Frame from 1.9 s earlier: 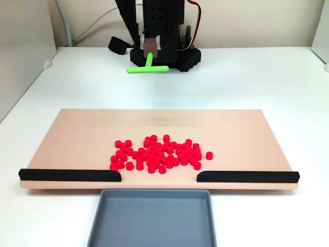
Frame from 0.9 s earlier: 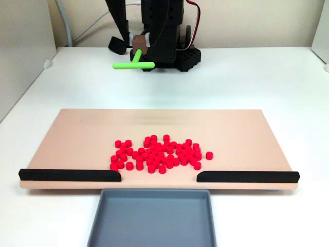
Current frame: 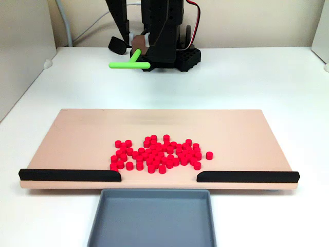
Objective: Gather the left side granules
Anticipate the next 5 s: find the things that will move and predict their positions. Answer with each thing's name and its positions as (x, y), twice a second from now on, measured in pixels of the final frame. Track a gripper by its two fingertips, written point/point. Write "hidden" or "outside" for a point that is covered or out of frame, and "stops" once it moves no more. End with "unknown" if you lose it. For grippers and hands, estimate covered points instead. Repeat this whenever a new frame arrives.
green T-shaped pusher with brown grip: (135, 55) (137, 55) (173, 55) (196, 60) (210, 66) (222, 70) (231, 81) (240, 97) (248, 113) (249, 122) (248, 129)
gripper: (133, 45)/(141, 46) (135, 45)/(143, 46) (171, 45)/(179, 46) (204, 46)/(211, 48) (216, 57)/(223, 60) (229, 61)/(235, 64) (253, 74)/(258, 78) (270, 93)/(275, 97) (272, 107)/(277, 111) (272, 114)/(276, 118) (269, 123)/(273, 128)

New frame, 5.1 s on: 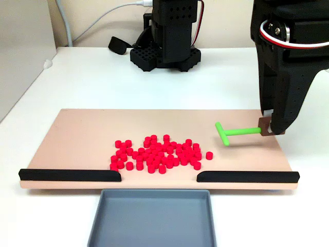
green T-shaped pusher with brown grip: (248, 130) (249, 135) (250, 140) (248, 143) (246, 144) (247, 150) (247, 151) (246, 151) (240, 152) (232, 153) (228, 153)
gripper: (269, 123)/(273, 128) (274, 128)/(277, 133) (272, 133)/(275, 138) (270, 135)/(273, 141) (267, 136)/(270, 142) (266, 140)/(269, 146) (267, 145)/(270, 151) (265, 146)/(268, 151) (258, 147)/(261, 153) (251, 148)/(253, 154) (247, 149)/(249, 155)

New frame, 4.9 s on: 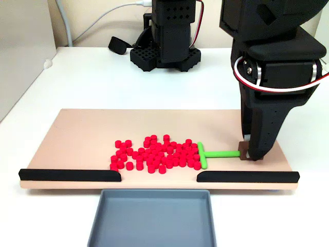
green T-shaped pusher with brown grip: (229, 153) (225, 154) (220, 155) (214, 155) (211, 156) (213, 155) (214, 155) (226, 117) (218, 86) (199, 61) (171, 56)
gripper: (248, 149)/(250, 155) (243, 149)/(245, 155) (238, 150)/(239, 156) (232, 151)/(234, 157) (229, 152)/(230, 158) (229, 152)/(231, 158) (237, 149)/(239, 155) (247, 114)/(250, 119) (242, 71)/(247, 75) (215, 51)/(223, 53) (166, 36)/(175, 36)

